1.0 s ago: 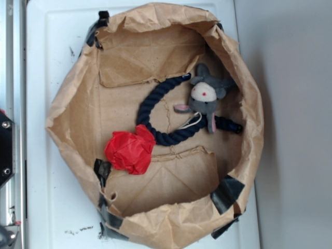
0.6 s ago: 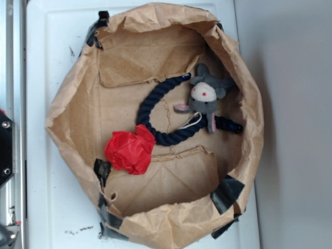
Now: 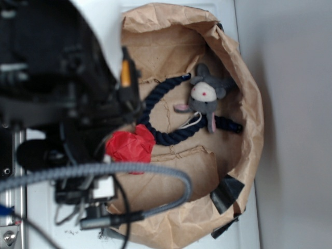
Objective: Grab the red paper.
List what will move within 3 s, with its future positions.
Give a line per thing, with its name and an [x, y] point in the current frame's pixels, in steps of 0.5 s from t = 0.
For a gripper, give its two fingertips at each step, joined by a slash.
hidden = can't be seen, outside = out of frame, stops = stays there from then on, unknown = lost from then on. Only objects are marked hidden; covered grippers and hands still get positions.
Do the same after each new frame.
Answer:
crumpled red paper: [130, 150] [130, 150] [130, 150] [130, 150] hidden [121, 138] [114, 116]
black robot gripper: [70, 65]/[75, 150] [96, 64]/[102, 144] [146, 73]/[148, 139] [132, 109]/[131, 157] [132, 137]/[130, 161] [124, 127]/[122, 146] [117, 104]/[119, 125]

